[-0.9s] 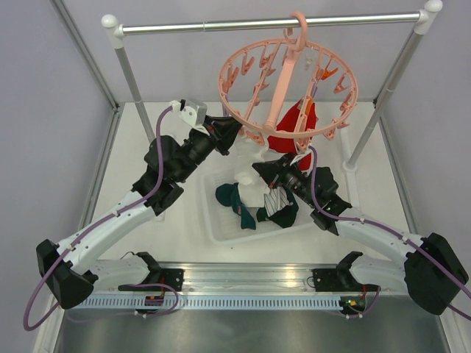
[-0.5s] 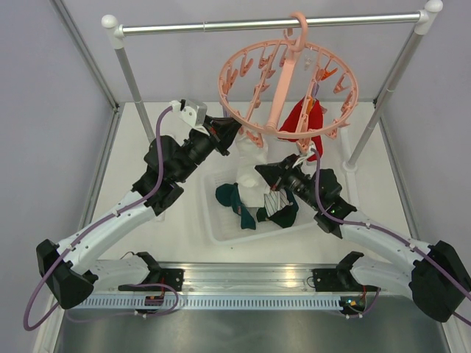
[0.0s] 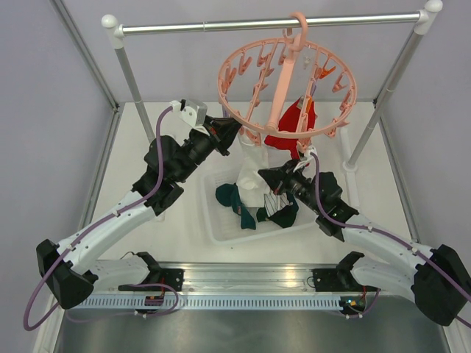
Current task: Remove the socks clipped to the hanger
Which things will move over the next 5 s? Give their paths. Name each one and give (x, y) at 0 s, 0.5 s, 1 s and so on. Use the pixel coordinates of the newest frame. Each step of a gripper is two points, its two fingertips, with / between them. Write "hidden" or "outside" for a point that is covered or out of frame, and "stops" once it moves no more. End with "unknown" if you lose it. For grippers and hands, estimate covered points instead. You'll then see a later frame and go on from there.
white sock: (253, 168) (255, 168) (255, 169) (258, 170) (259, 170) (259, 170) (258, 171) (261, 179) (258, 184) (250, 193) (244, 202)
red sock: (294, 129) (305, 127) (301, 123) (311, 117) (299, 121) (305, 118) (299, 122) (304, 119) (303, 121) (303, 123) (297, 128)
robot's left gripper: (243, 117)/(243, 117) (244, 118)/(244, 118) (242, 118)/(247, 121) (237, 121)/(248, 128) (248, 128)/(259, 137) (257, 132)/(268, 141) (257, 122)/(268, 131) (263, 124)/(266, 126) (262, 123)/(265, 125) (258, 124)/(268, 132) (246, 146)/(257, 153)
robot's right gripper: (260, 170)/(260, 170) (264, 172)/(264, 172) (265, 173)/(265, 173) (265, 173)/(265, 173) (265, 172)/(265, 172) (265, 172)/(265, 172) (265, 171)/(265, 171) (265, 172)/(265, 172) (260, 179)/(261, 179) (256, 189)/(267, 184) (262, 193)/(275, 187)

